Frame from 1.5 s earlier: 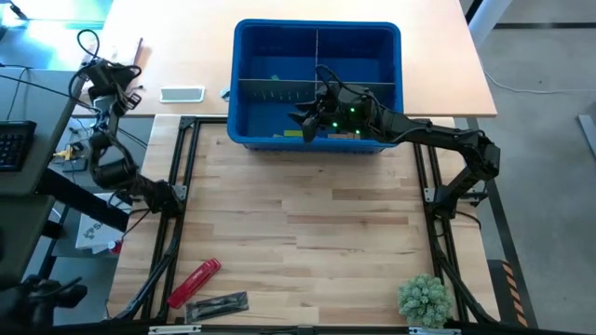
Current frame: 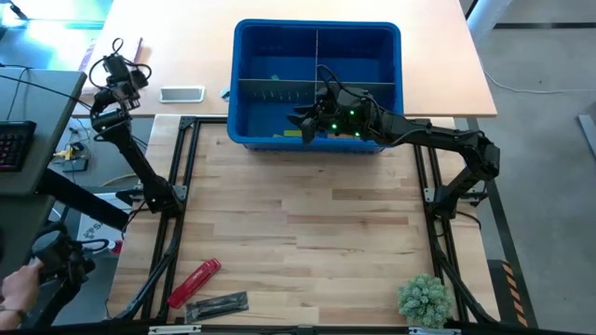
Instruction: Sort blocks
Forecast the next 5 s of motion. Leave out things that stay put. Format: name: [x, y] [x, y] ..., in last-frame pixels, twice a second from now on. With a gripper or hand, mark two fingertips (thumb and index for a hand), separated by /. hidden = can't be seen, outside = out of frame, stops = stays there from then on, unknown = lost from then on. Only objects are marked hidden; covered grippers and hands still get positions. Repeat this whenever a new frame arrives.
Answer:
hand on the left: [43, 266]/[39, 258] [47, 259]/[43, 250] [52, 252]/[48, 243] [57, 252]/[53, 243] [58, 250]/[54, 241] [56, 261]/[51, 252] [56, 267]/[50, 258] [56, 268]/[50, 259] [56, 268]/[50, 259] [58, 267]/[52, 257] [61, 265]/[54, 255]
robot's left gripper: [117, 83]/[117, 83] [120, 89]/[120, 89] [117, 79]/[117, 79] [118, 91]/[118, 91] [119, 87]/[120, 90] [119, 86]/[125, 92] [131, 90]/[137, 96] [128, 88]/[134, 93] [129, 89]/[135, 94] [130, 94]/[130, 94] [129, 85]/[129, 85]

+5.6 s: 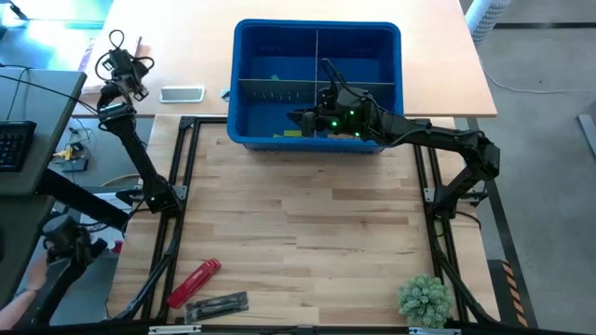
clear pink plastic bag: [111, 62] [111, 62] [112, 64] [116, 67] [118, 68] [118, 68] [124, 67] stops
hand on the left: [52, 259]/[47, 249] [56, 246]/[53, 236] [59, 256]/[56, 246] [78, 255]/[71, 245] [60, 248]/[51, 238] [89, 261]/[82, 249] [95, 249]/[88, 238] [91, 253]/[84, 242] [104, 252]/[96, 240] [113, 249]/[105, 238] [121, 246]/[112, 236]
robot's left gripper: [121, 77]/[121, 77] [119, 82]/[119, 82] [125, 91]/[125, 91] [144, 87]/[144, 87] [130, 66]/[130, 66] [141, 89]/[141, 89] [152, 69]/[152, 69] [131, 74]/[131, 74] [143, 81]/[143, 81] [165, 62]/[165, 62] [150, 71]/[150, 71]
robot's right gripper: [287, 115]/[293, 112] [285, 119]/[291, 116] [281, 131]/[287, 127] [283, 126]/[289, 122] [286, 117]/[294, 114] stops

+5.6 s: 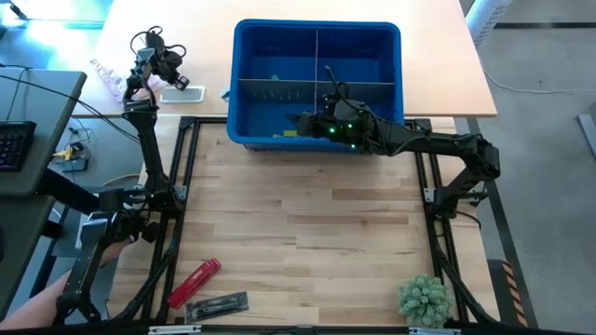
clear pink plastic bag: [129, 68] [130, 68] [130, 68] [131, 68] [131, 67] [132, 67] [134, 68] [135, 68] [144, 69] [145, 67] [152, 62]
hand on the left: [130, 242]/[121, 233] [124, 242]/[115, 233] [119, 242]/[109, 233] [119, 243]/[110, 233] [121, 245]/[112, 234] [116, 245]/[107, 234] [90, 244]/[81, 234] [97, 250]/[89, 239] [108, 244]/[99, 234] [97, 246]/[89, 234] [114, 247]/[105, 236]
robot's left gripper: [175, 80]/[175, 80] [158, 55]/[158, 55] [155, 76]/[155, 76] [173, 77]/[173, 77] [154, 82]/[154, 82] [170, 82]/[170, 82] [143, 67]/[143, 67] [141, 86]/[141, 86] [168, 71]/[168, 71] [147, 82]/[147, 82] [179, 78]/[179, 78]
robot's right gripper: [287, 116]/[294, 116] [289, 112]/[296, 113] [288, 115]/[295, 115] [288, 114]/[294, 116] [288, 114]/[295, 115] [289, 113]/[295, 115] [293, 106]/[301, 108] stops

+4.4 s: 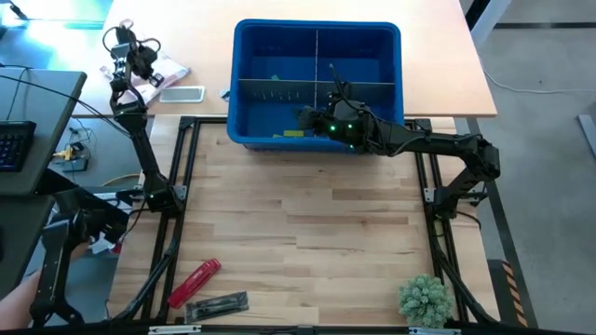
clear pink plastic bag: [144, 68] [149, 61] [165, 63] [175, 64] stops
hand on the left: [91, 246]/[84, 234] [121, 246]/[112, 234] [87, 251]/[76, 241] [67, 255]/[54, 246] outside outside outside outside outside outside outside
robot's left gripper: [145, 73]/[145, 73] [171, 81]/[171, 81] [177, 63]/[177, 63] [142, 36]/[142, 36] [105, 31]/[105, 31] [76, 39]/[76, 39] [108, 43]/[108, 43] [135, 50]/[135, 50] [112, 37]/[112, 37] [113, 33]/[113, 33] [70, 22]/[70, 22]

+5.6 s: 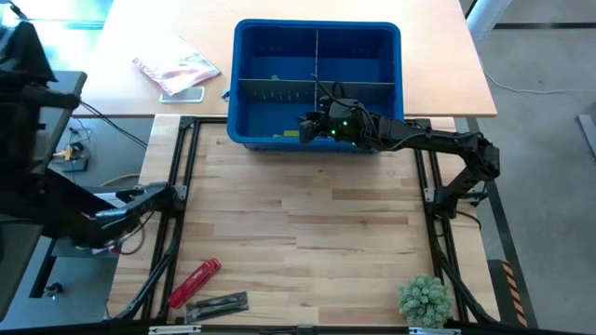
black rolling stool: hidden hidden hidden hidden hidden hidden [582, 290] [570, 242] [563, 184] [555, 149] [549, 126]
hand on the left: outside outside outside outside outside [192, 319]/[194, 306] [190, 287]/[183, 266] [173, 261]/[183, 244] [171, 265]/[181, 252] [153, 271]/[161, 258] [141, 255]/[132, 242]
robot's left gripper: [27, 15]/[27, 15] [115, 33]/[115, 33] [198, 31]/[198, 31] [220, 52]/[220, 52] [231, 65]/[231, 65] [222, 64]/[225, 65] [195, 46]/[202, 41] [185, 64]/[193, 59] [191, 58]/[199, 57] [179, 49]/[183, 50] [182, 64]/[184, 67]
robot's right gripper: [296, 118]/[305, 114] [296, 118]/[305, 114] [296, 118]/[305, 114] [296, 118]/[305, 114] [296, 118]/[305, 114] [296, 117]/[304, 113] [295, 115]/[304, 112] [301, 106]/[310, 105] [297, 114]/[305, 112] [309, 97]/[316, 96] [314, 100]/[321, 99]

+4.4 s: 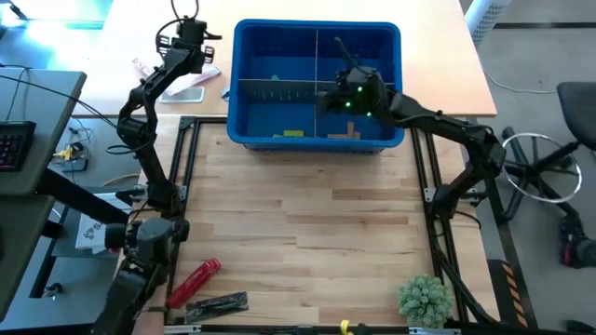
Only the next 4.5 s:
black rolling stool: [557, 153] [549, 132] [549, 102] [549, 72] [547, 40] [537, 7] hidden hidden hidden hidden
hand on the left: [156, 275]/[168, 262] [142, 255]/[132, 242] [140, 257]/[130, 245] [138, 259]/[128, 247] [140, 261]/[135, 249] [161, 258]/[172, 245] [179, 248]/[189, 234] [185, 245]/[194, 231] [166, 268]/[175, 255] [153, 296]/[162, 283]
robot's left gripper: [179, 43]/[185, 44] [183, 63]/[185, 66] [188, 75]/[190, 79] [183, 80]/[185, 83] [177, 82]/[178, 82] [195, 54]/[195, 54] [206, 47]/[206, 47] [200, 40]/[200, 40] [193, 28]/[193, 28] [184, 24]/[184, 24]
robot's right gripper: [307, 99]/[314, 98] [313, 97]/[320, 96] [320, 107]/[327, 106] [329, 108]/[336, 106] [328, 110]/[334, 106] [325, 102]/[331, 99] [324, 102]/[330, 101] [323, 103]/[329, 101] [321, 106]/[327, 104] [325, 97]/[329, 94]

